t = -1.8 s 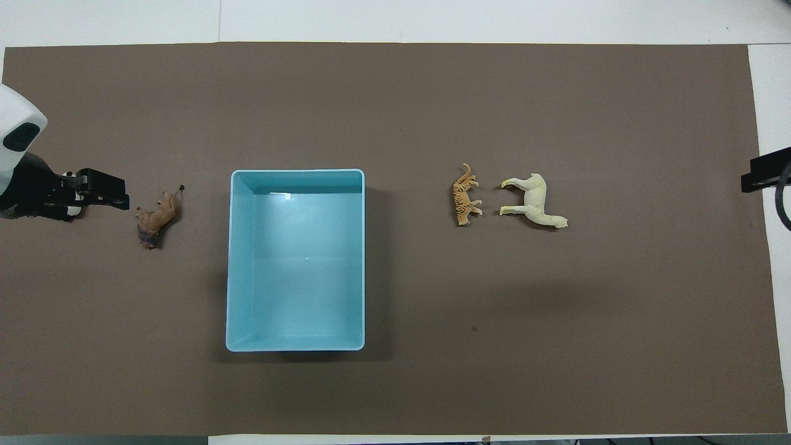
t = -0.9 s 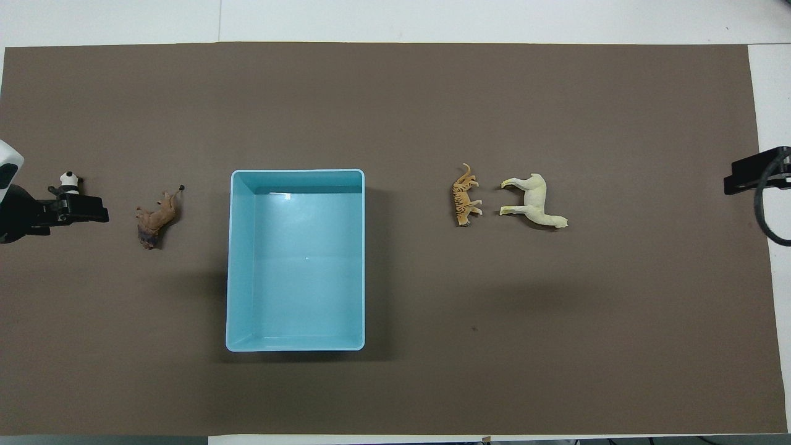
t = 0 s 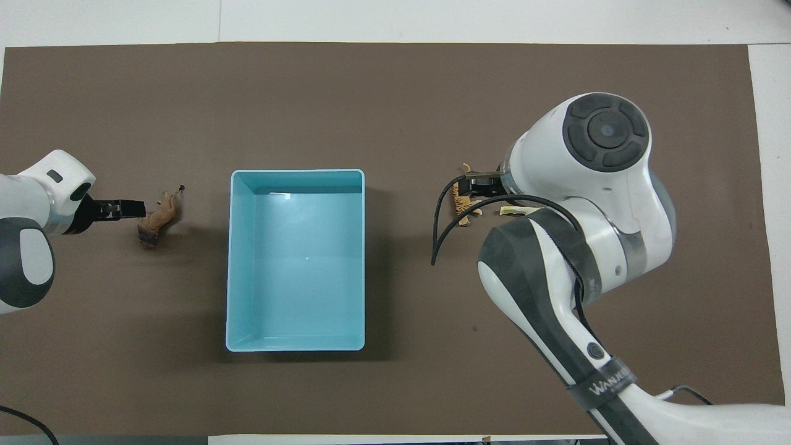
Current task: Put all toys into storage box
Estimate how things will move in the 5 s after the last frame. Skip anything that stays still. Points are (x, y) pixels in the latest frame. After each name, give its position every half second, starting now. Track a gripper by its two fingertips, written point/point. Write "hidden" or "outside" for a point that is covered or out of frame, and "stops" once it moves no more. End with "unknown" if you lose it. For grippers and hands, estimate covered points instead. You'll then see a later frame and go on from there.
brown toy lion: (157, 219) (157, 219) (157, 219) (157, 216) (148, 203) (197, 199) (275, 227) (303, 247) (303, 247) hidden hidden
robot's left gripper: (136, 208)/(90, 212) (151, 223)/(107, 223) (161, 233)/(119, 231) (158, 229)/(136, 228) (152, 225)/(132, 225) (180, 200)/(156, 205) (286, 227)/(258, 238) (229, 210)/(179, 229) (86, 191)/(34, 204) (57, 185)/(6, 192) (69, 187)/(22, 194)
robot's right gripper: (526, 191)/(474, 191) (499, 188)/(454, 189) (484, 196)/(442, 197) (475, 194)/(450, 194) (468, 193)/(453, 192) (472, 179)/(455, 178) (487, 175)/(468, 175) (463, 182)/(444, 182) (338, 217)/(319, 215) (311, 244)/(286, 242) (366, 208)/(315, 200)

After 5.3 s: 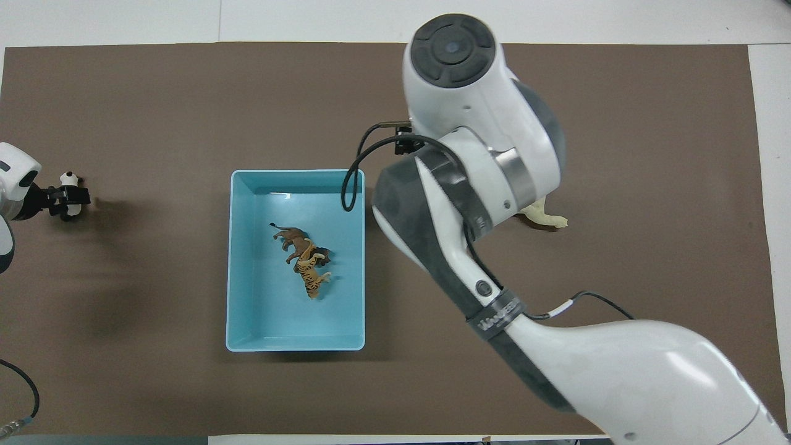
brown toy lion: (303, 246) (303, 246) (303, 246) (303, 246) (306, 251) (314, 262) hidden hidden hidden (321, 267) (321, 267)
black and white toy panda: (69, 197) (69, 197) (62, 192) (103, 180) (217, 189) (302, 210) hidden hidden hidden (303, 210) (303, 210)
cream toy horse: (533, 201) (533, 201) (533, 201) (532, 202) (529, 201) (523, 195) hidden hidden hidden (281, 245) (281, 245)
robot's left gripper: (79, 195)/(33, 202) (79, 201)/(48, 206) (72, 196)/(53, 199) (102, 181)/(82, 185) (234, 191)/(211, 206) (261, 199)/(217, 227) (137, 197)/(78, 218) (117, 201)/(54, 213) (111, 208)/(48, 220) (125, 208)/(64, 219) (118, 197)/(56, 206)
robot's right gripper: (471, 155)/(417, 154) (549, 144)/(500, 141) (553, 189)/(509, 191) (549, 194)/(507, 196) (533, 195)/(515, 197) (520, 177)/(499, 179) (379, 200)/(355, 200) (305, 249)/(280, 249) (343, 200)/(292, 192) (533, 76)/(472, 74) (689, 96)/(623, 101)

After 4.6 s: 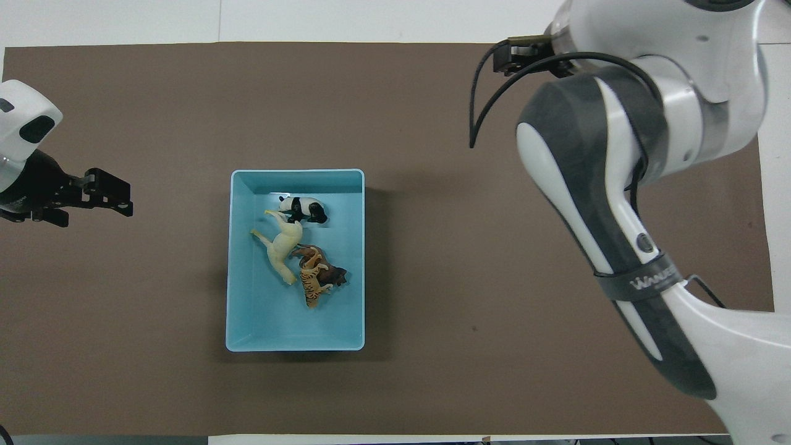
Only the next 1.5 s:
robot's left gripper: (124, 207)/(62, 218) (126, 197)/(64, 203) (144, 198)/(82, 202) (139, 196)/(77, 200)
robot's right gripper: (571, 68)/(510, 69) (715, 112)/(648, 115) (776, 158)/(707, 160) (783, 174)/(715, 176)

